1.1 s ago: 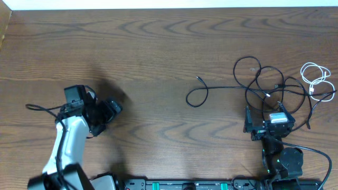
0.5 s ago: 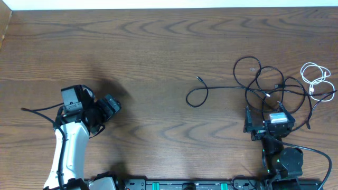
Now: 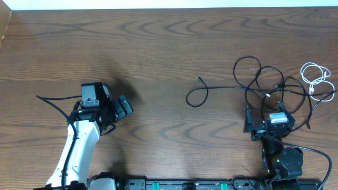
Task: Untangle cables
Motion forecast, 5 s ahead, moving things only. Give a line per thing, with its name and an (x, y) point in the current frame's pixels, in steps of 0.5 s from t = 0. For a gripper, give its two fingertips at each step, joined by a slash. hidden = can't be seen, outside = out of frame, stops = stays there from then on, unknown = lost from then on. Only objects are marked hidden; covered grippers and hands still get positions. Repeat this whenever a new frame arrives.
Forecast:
robot's left gripper: (109, 118)/(129, 106) (101, 130)/(122, 118) (104, 111)/(124, 100) (107, 117)/(127, 109) (107, 121)/(127, 113) (107, 124)/(128, 117) (106, 128)/(127, 121) (103, 122)/(125, 115) (97, 113)/(121, 108) (94, 110)/(119, 106) (95, 108)/(122, 107)

